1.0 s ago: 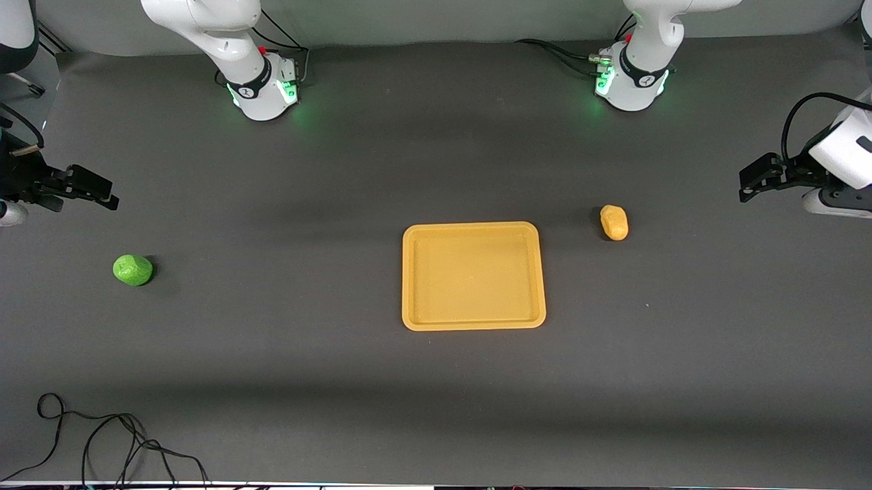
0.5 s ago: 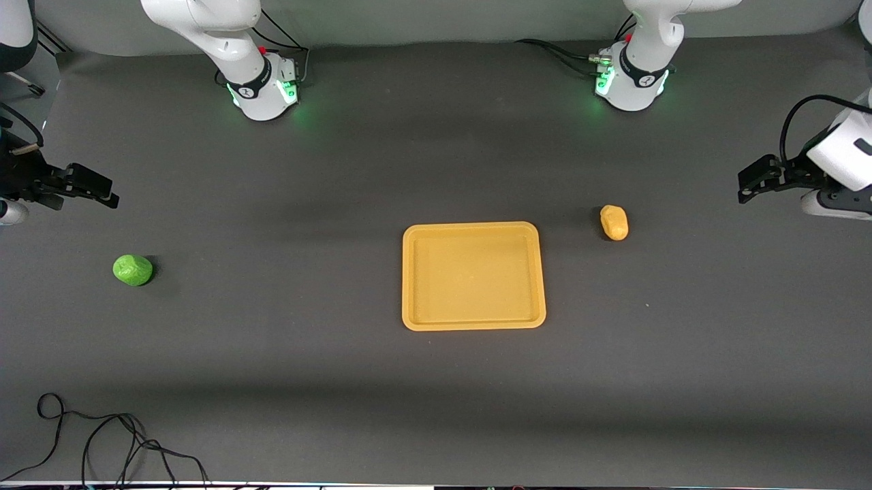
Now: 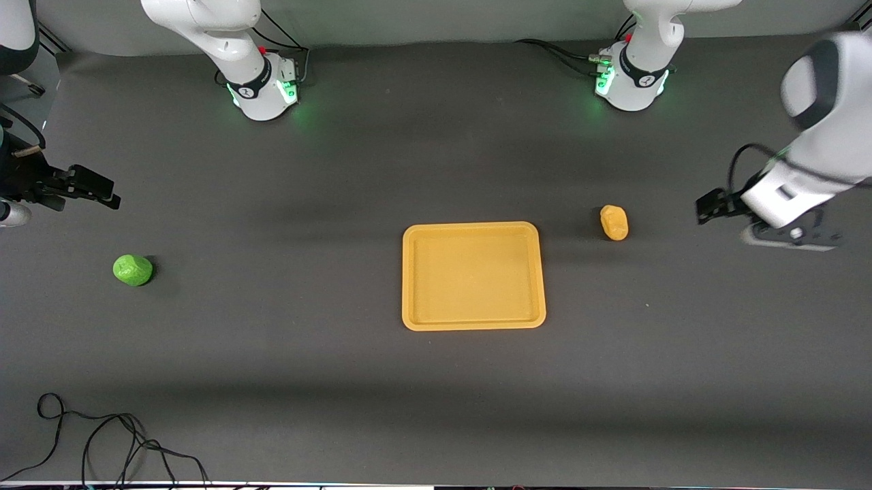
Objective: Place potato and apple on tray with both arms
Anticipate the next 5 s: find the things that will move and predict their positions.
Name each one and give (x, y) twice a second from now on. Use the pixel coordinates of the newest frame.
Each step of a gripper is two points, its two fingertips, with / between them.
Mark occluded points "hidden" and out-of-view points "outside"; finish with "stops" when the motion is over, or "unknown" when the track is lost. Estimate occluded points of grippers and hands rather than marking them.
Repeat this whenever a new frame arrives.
green apple: (132, 270) (132, 270) (132, 270) (132, 270) (132, 270) (132, 270) (131, 272) (73, 264) (64, 257) (155, 252) (335, 249)
yellow potato: (614, 222) (614, 222) (614, 222) hidden hidden hidden hidden hidden (518, 283) stops
robot's left gripper: (700, 221)/(749, 224) (625, 232)/(663, 233) (595, 221)/(629, 220) (599, 216)/(620, 215) (540, 242)/(564, 243) (511, 259)/(533, 262) (510, 267)/(532, 270) (507, 276)/(540, 280) (562, 264)/(604, 267) (647, 237)/(697, 241) (717, 205)/(772, 213)
robot's right gripper: (66, 206)/(116, 204) (47, 217)/(95, 217) outside/(23, 215) (35, 240)/(75, 239) (95, 267)/(127, 265) (109, 272)/(141, 272) (117, 276)/(139, 276) (67, 277)/(93, 273) outside/(33, 241) (109, 267)/(142, 265) (322, 249)/(355, 252)

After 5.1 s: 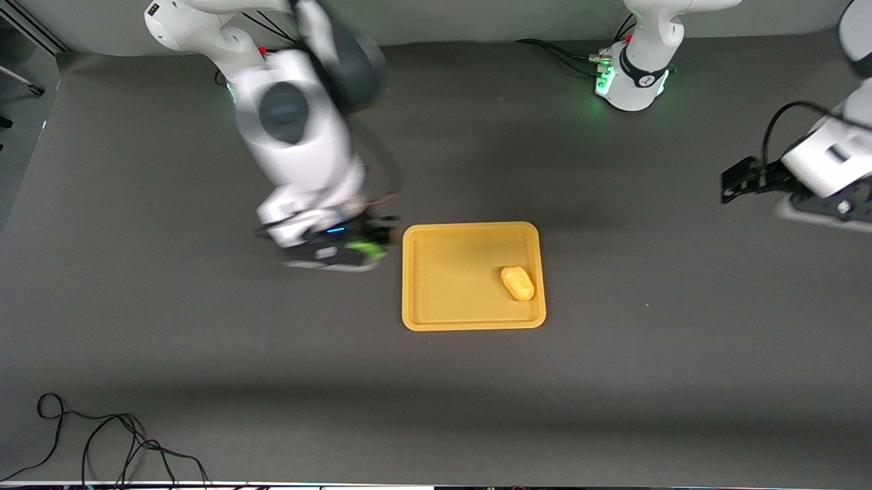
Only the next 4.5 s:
green apple: (362, 249) hidden hidden (458, 278) stops
robot's right gripper: (352, 243)/(385, 246) (449, 239)/(478, 242) (449, 279)/(475, 282) (442, 283)/(474, 287) (420, 239)/(466, 246) (291, 217)/(342, 226) (111, 222)/(160, 227) (56, 219)/(104, 220) (63, 219)/(112, 220) unknown

